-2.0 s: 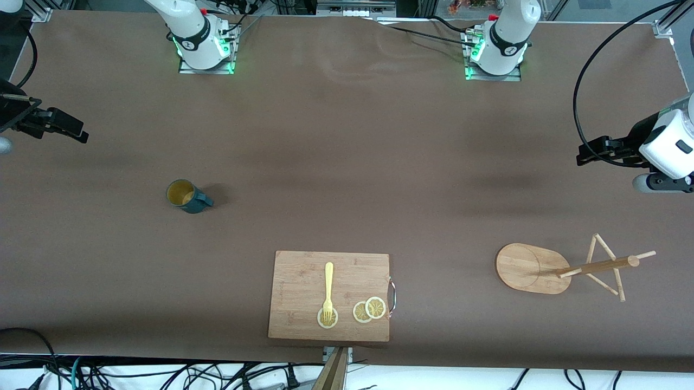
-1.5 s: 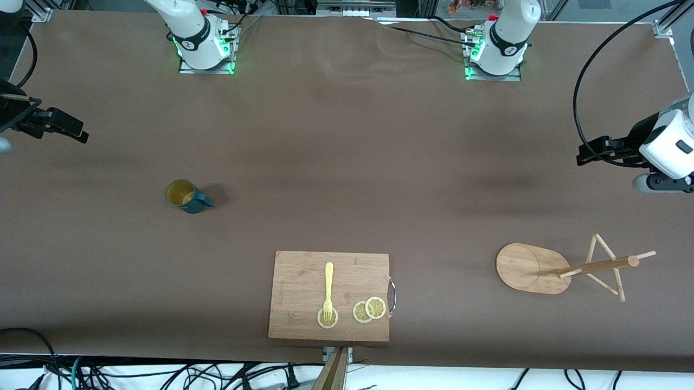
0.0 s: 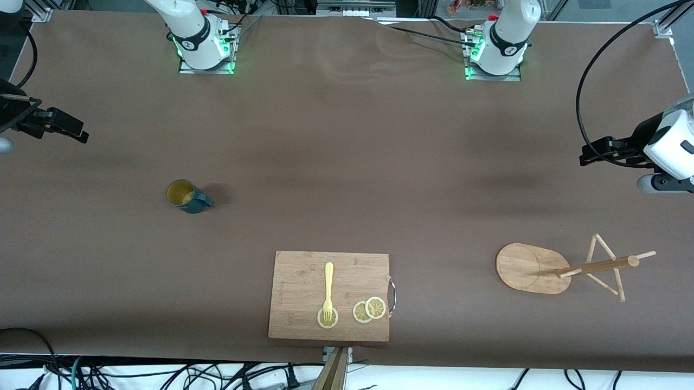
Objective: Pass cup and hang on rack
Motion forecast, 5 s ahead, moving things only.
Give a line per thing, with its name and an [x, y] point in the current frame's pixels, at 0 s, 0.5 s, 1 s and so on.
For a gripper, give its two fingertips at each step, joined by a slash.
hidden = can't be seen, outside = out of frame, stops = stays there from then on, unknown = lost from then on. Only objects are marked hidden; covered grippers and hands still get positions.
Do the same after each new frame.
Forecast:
teal cup with yellow interior: [189, 196] [189, 196] [189, 196] [189, 196] [189, 196] [189, 196] [190, 196] [192, 197] [203, 196] [252, 192] [302, 188]
robot's right gripper: [44, 134]/[84, 139] [46, 132]/[86, 136] [68, 141]/[105, 145] [101, 169]/[136, 172] [135, 189]/[165, 191] [146, 189]/[175, 191] [161, 193]/[180, 193] [171, 194]/[172, 194] [175, 195]/[176, 195] [205, 189]/[207, 189] [279, 185]/[281, 185]

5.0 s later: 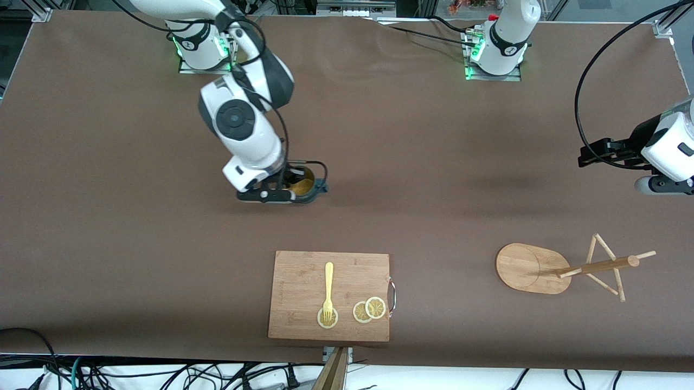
teal cup with yellow interior: [306, 187] [345, 188] [361, 190] stops
robot's left gripper: [581, 162]/[623, 162] [581, 162]/[623, 162] [577, 162]/[619, 162] [571, 158]/[613, 168] [535, 151]/[566, 172] [510, 144]/[527, 174] [474, 151]/[478, 182] [446, 159]/[444, 189] [415, 163]/[414, 192] [404, 170]/[406, 197] [393, 176]/[395, 203]
robot's right gripper: [284, 185]/[285, 185] [324, 185]/[326, 185] [343, 188]/[344, 188] [341, 188]/[351, 189] [327, 180]/[358, 184] [260, 169]/[297, 173] [183, 168]/[224, 169] [123, 160]/[164, 155] [93, 141]/[132, 133] stops

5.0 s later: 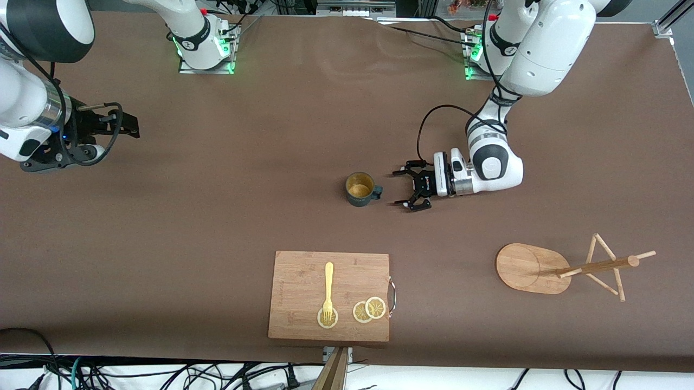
teal cup with yellow interior: [361, 190] [361, 190] [361, 190] [360, 188] [360, 190] [362, 194] [384, 204] [443, 203] [509, 201] [538, 208] [568, 214]
robot's left gripper: [392, 176]/[395, 203] [385, 178]/[388, 205] [377, 180]/[379, 207] [371, 180]/[372, 202] [369, 187]/[369, 196] [371, 191]/[372, 197] [385, 194]/[386, 201] [452, 186]/[451, 192] [527, 179]/[523, 183] [569, 183]/[562, 185] [577, 193]/[570, 195]
robot's right gripper: [96, 142]/[135, 134] [78, 144]/[117, 138] [75, 140]/[116, 137] [49, 127]/[91, 128] stops

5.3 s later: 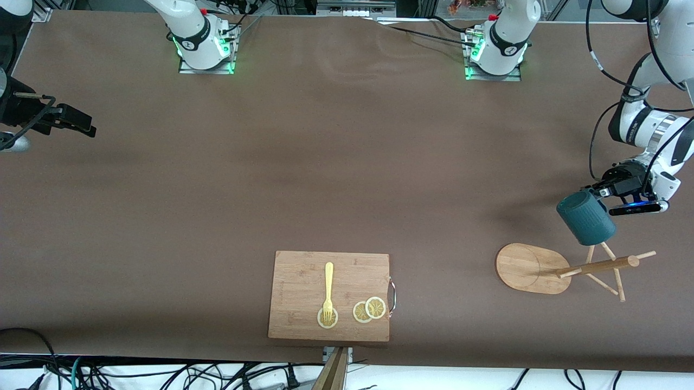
teal cup with yellow interior: [587, 218] [588, 226] [589, 234] [590, 242] stops
robot's left gripper: [590, 197]/[582, 198] [597, 205]/[588, 207] [599, 215]/[591, 216] [607, 212]/[582, 215] [598, 194]/[565, 197] [588, 151]/[564, 155] [598, 124]/[596, 137] [598, 150]/[621, 160] [608, 177]/[647, 188] [600, 136]/[645, 140] [585, 135]/[628, 138]
robot's right gripper: [51, 131]/[92, 133] [54, 131]/[95, 133] [63, 134]/[105, 134] [69, 137]/[110, 136] [68, 138]/[110, 137] [63, 144]/[105, 144] [64, 149]/[106, 150] [56, 136]/[98, 137] [53, 129]/[95, 129] [47, 118]/[88, 118] [48, 117]/[89, 117]

